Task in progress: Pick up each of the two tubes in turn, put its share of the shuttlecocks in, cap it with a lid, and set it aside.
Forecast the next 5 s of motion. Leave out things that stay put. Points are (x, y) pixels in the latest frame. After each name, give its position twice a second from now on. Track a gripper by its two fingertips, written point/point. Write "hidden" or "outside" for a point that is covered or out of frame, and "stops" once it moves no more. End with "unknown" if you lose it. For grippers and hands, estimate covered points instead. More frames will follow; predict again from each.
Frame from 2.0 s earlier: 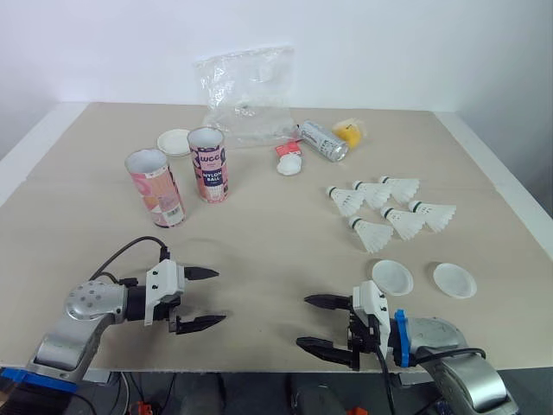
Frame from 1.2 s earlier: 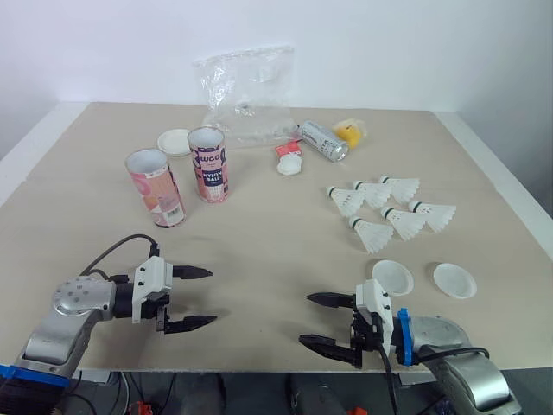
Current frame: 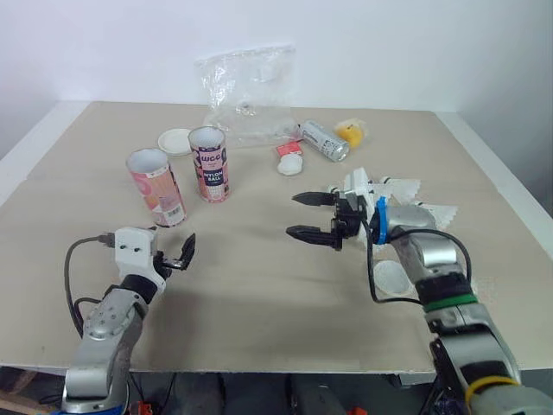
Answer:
pink patterned tube: (156, 188) (156, 188) (156, 188) (154, 186) (149, 187) (203, 209) (259, 229) (284, 238) (292, 246) stops
white shuttlecock: (372, 233) (372, 233) (372, 233) (372, 233) (372, 233) (379, 236) (376, 237) (380, 239) (380, 239) (375, 235) (382, 222)
white shuttlecock: (346, 200) (346, 200) (346, 200) (346, 200) (346, 200) (353, 202) (350, 202) (355, 203) stops
white plastic lid: (392, 278) (392, 278) (392, 278) (393, 278) (394, 280) (399, 283) (396, 283) (401, 284) stops
left gripper: (156, 227)/(194, 233) (145, 213)/(186, 214) (148, 205)/(187, 206) (148, 202)/(185, 204) (143, 203)/(177, 207) (192, 217)/(209, 238) (239, 233)/(243, 263) (257, 241)/(262, 271) (264, 251)/(269, 281) (266, 251)/(270, 281) (269, 249)/(274, 279)
right gripper: (291, 198)/(286, 230) (284, 196)/(280, 229) (286, 194)/(281, 227) (289, 194)/(283, 227) (293, 197)/(286, 230) (325, 211)/(305, 239) (367, 230)/(333, 247) (392, 246)/(354, 252) (384, 240)/(347, 245) (373, 229)/(359, 233) (378, 223)/(366, 226)

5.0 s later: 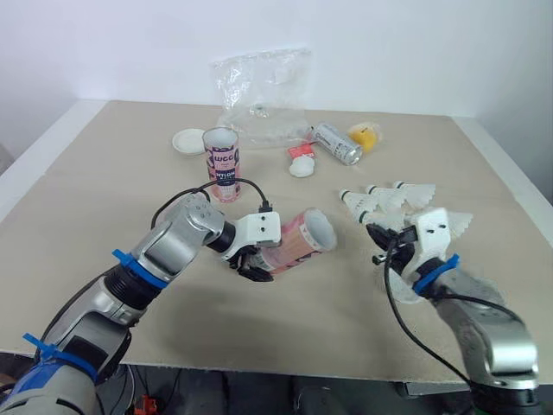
white shuttlecock: (382, 222) (349, 220) (347, 218) (306, 238) (303, 238) (301, 239) (299, 239) (300, 239) (302, 238) hidden hidden
white shuttlecock: (359, 203) (361, 205) (364, 206) (364, 206) (360, 204) (357, 203) (354, 202) (360, 180) (363, 174) (347, 214) (328, 224)
right gripper: (378, 223)/(366, 226) (354, 227)/(343, 237) (347, 227)/(334, 239) (353, 175)/(342, 231) (375, 203)/(344, 214) (361, 206)/(330, 210) (353, 185)/(326, 195) (353, 173)/(342, 181) (358, 178)/(344, 186) (372, 217)/(350, 229) (411, 221)/(381, 230)

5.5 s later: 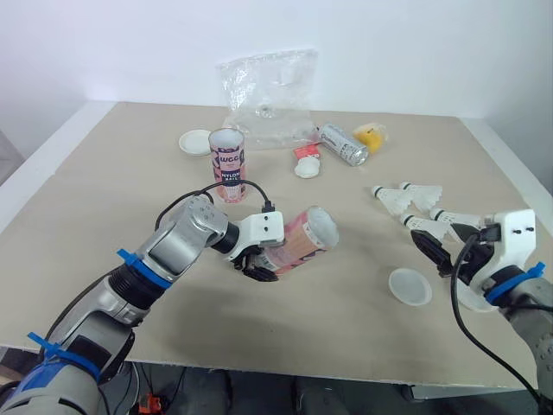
white shuttlecock: (425, 229) (426, 230) (426, 230) (425, 229) (409, 226) (372, 221) (334, 215) (327, 225) (319, 234) (311, 239) hidden
right gripper: (450, 224)/(411, 231) (441, 231)/(405, 236) (432, 231)/(403, 236) (423, 225)/(404, 230) (406, 220)/(392, 228) (378, 215)/(363, 230) (350, 210)/(333, 232) (341, 209)/(332, 227) (333, 207)/(332, 221) (309, 234)/(311, 240) (288, 241)/(290, 247)

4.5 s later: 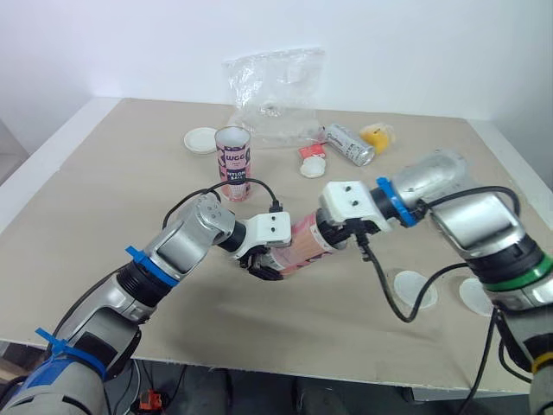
pink patterned tube: (305, 242) (298, 241) (299, 237) (298, 234) (304, 245) (320, 260) (323, 262) (322, 261) (322, 260) stops
white shuttlecock: (311, 239) hidden hidden (304, 228) (306, 237) (322, 252) (326, 253) (325, 252) (324, 251) stops
white plastic lid: (416, 289) (408, 285) (410, 286) (415, 289) (418, 292) (418, 292) (418, 292) (417, 291) (410, 295) (409, 250) (341, 227)
left gripper: (278, 248)/(284, 278) (274, 246)/(280, 278) (276, 244)/(282, 274) (283, 242)/(290, 273) (307, 252)/(314, 284) (321, 265)/(327, 300) (322, 267)/(329, 303) (322, 266)/(328, 300) (320, 265)/(326, 299) stops
right gripper: (309, 234)/(311, 240) (288, 241)/(290, 247) (310, 223)/(312, 229) (348, 210)/(348, 216) (387, 251)/(386, 255) (435, 257)/(421, 285) (416, 258)/(407, 287) (411, 268)/(408, 279) (403, 274)/(402, 280) (400, 225)/(399, 232) (329, 199)/(330, 206)

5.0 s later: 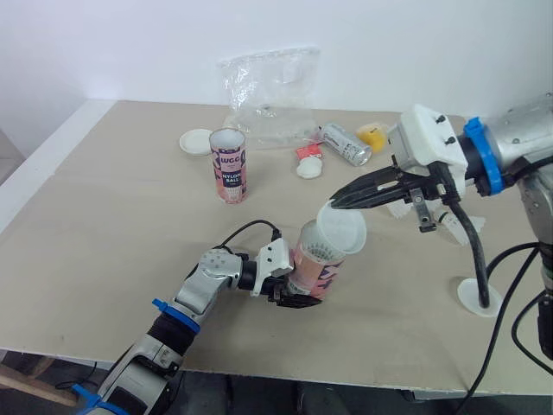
pink patterned tube: (318, 259) (318, 259) (318, 259) (318, 259) (318, 259) (318, 259) (316, 259) (317, 259) (319, 261) (314, 263) (304, 261)
white plastic lid: (341, 227) (327, 235) (327, 235) (327, 236) (327, 236) (326, 235) (324, 237) (323, 238) (325, 242) (321, 246) (309, 239)
left gripper: (317, 265)/(322, 301) (317, 265)/(322, 300) (317, 265)/(322, 300) (317, 265)/(322, 299) (317, 265)/(322, 299) (317, 265)/(322, 299) (315, 265)/(321, 299) (316, 265)/(321, 299) (316, 264)/(321, 301) (308, 262)/(312, 303) (296, 261)/(298, 303)
right gripper: (329, 199)/(330, 206) (314, 210)/(316, 217) (316, 208)/(317, 215) (317, 207)/(319, 214) (319, 205)/(320, 212) (310, 228)/(310, 234) (309, 231)/(310, 238) (332, 218)/(333, 224) (359, 222)/(357, 240) (340, 262)/(332, 300) (316, 262)/(310, 302)

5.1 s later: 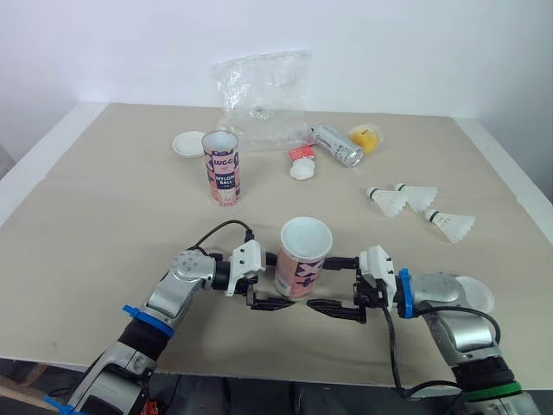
pink patterned tube: (302, 260) (304, 261) (302, 260) (298, 260) (302, 259) (392, 241) (526, 228) (550, 255) (547, 264) (545, 266) (542, 268)
white plastic lid: (307, 238) (309, 240) (308, 239) (301, 241) (305, 241) (408, 217) (544, 182) hidden hidden hidden hidden
left gripper: (293, 261)/(296, 303) (270, 259)/(275, 299) (267, 262)/(272, 301) (264, 262)/(270, 302) (267, 261)/(272, 302) (281, 257)/(286, 302) (300, 256)/(306, 303) (305, 257)/(312, 306) (306, 257)/(314, 305) (308, 256)/(316, 303) (308, 253)/(316, 299)
right gripper: (311, 262)/(306, 303) (300, 260)/(293, 300) (288, 259)/(279, 297) (280, 261)/(269, 296) (284, 261)/(273, 292) (368, 245)/(346, 264) (507, 231)/(473, 235) (544, 252)/(511, 255) (533, 259)/(500, 263) (551, 273)/(513, 277) (528, 284)/(479, 283)

